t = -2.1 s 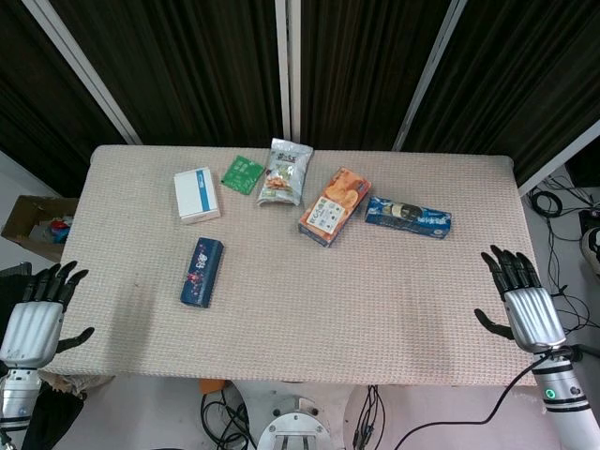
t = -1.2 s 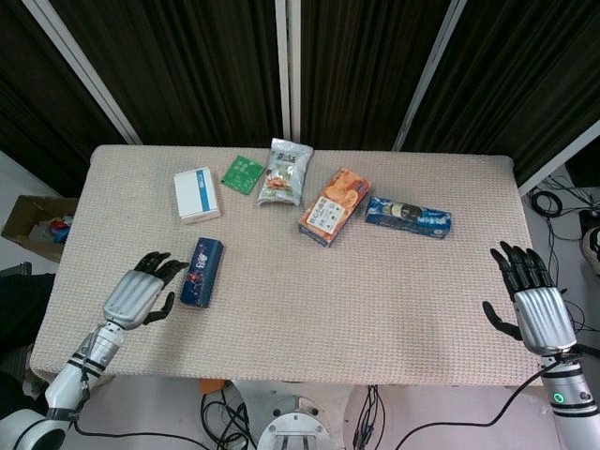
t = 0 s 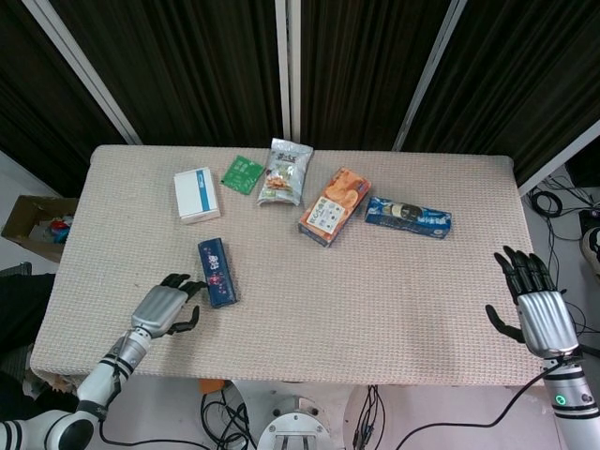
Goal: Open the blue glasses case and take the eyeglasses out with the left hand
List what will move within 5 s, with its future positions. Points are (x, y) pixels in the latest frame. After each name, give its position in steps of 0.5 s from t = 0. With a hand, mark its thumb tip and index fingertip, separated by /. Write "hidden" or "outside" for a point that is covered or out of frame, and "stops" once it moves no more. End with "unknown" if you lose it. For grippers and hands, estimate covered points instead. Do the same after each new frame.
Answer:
blue glasses case: (217, 273) (228, 267) (227, 263) (227, 264) (227, 267) (229, 268) (226, 266) (224, 258) (225, 258) (229, 262) (229, 278)
thin-framed eyeglasses: hidden hidden hidden hidden hidden hidden (228, 270) (228, 270) (228, 270) (229, 274) (217, 289)
left robot hand: (198, 307)/(206, 284) (244, 298)/(252, 278) (230, 277)/(242, 250) (225, 276)/(238, 246) (225, 277)/(236, 252) (227, 280)/(233, 254) (211, 261)/(220, 247) (214, 255)/(217, 234) (245, 267)/(243, 258) (252, 281)/(250, 271) (229, 300)/(224, 291)
right robot hand: (487, 306)/(495, 253) (496, 308)/(505, 256) (493, 308)/(503, 255) (491, 308)/(500, 257) (492, 308)/(501, 256) (493, 308)/(502, 257) (495, 310)/(506, 258) (495, 309)/(506, 257) (497, 310)/(508, 257) (496, 310)/(508, 258) (491, 309)/(501, 257)

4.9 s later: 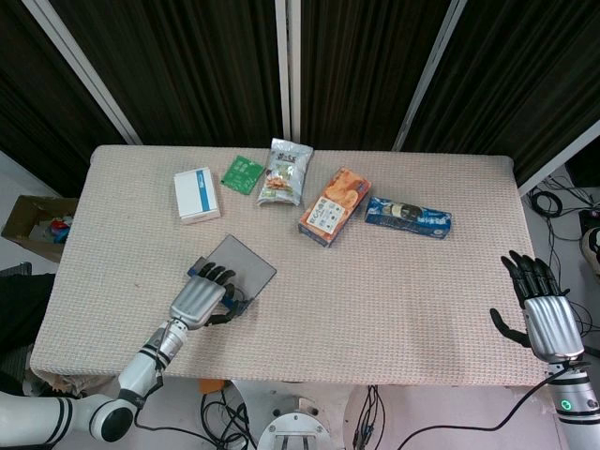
blue glasses case: (232, 277) (217, 285) (222, 288) (232, 295) (232, 295) (232, 295) (222, 292) (216, 285) (216, 285) (216, 284) (212, 278)
thin-framed eyeglasses: (221, 290) (202, 286) (207, 286) (221, 285) (221, 285) (221, 285) (215, 278) (213, 270) (213, 270) (213, 269) (215, 262)
left robot hand: (237, 302)/(232, 293) (199, 291)/(193, 281) (190, 268)/(186, 264) (226, 265)/(223, 260) (236, 263)/(234, 253) (213, 292)/(216, 264) (200, 279)/(203, 251) (207, 265)/(212, 242) (208, 265)/(214, 251) (206, 263)/(212, 251) (210, 255)/(217, 245)

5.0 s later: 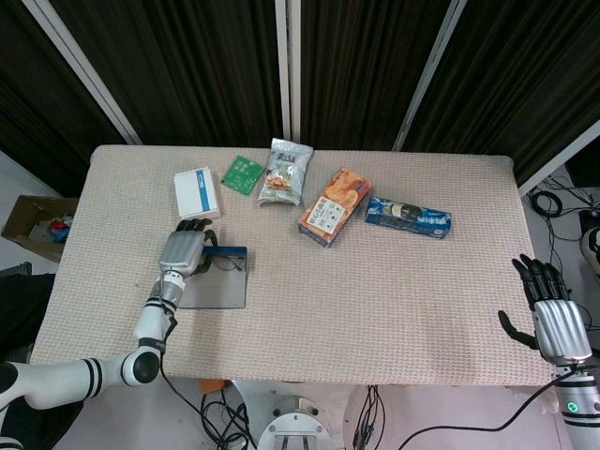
blue glasses case: (212, 278) (224, 264) stops
thin-framed eyeglasses: (215, 262) (229, 257) (230, 282) (230, 282) (230, 282) (230, 282) (229, 283) (218, 289) (213, 308) (233, 331) (241, 331)
left robot hand: (210, 255)/(217, 245) (222, 245)/(228, 236) (223, 248)/(229, 237) (222, 264)/(230, 242) (230, 289)/(235, 274) (229, 283)/(234, 273) (230, 282)/(232, 276) (219, 287)/(221, 282) (214, 307)/(215, 302) (229, 328)/(232, 312) (199, 317)/(203, 263)

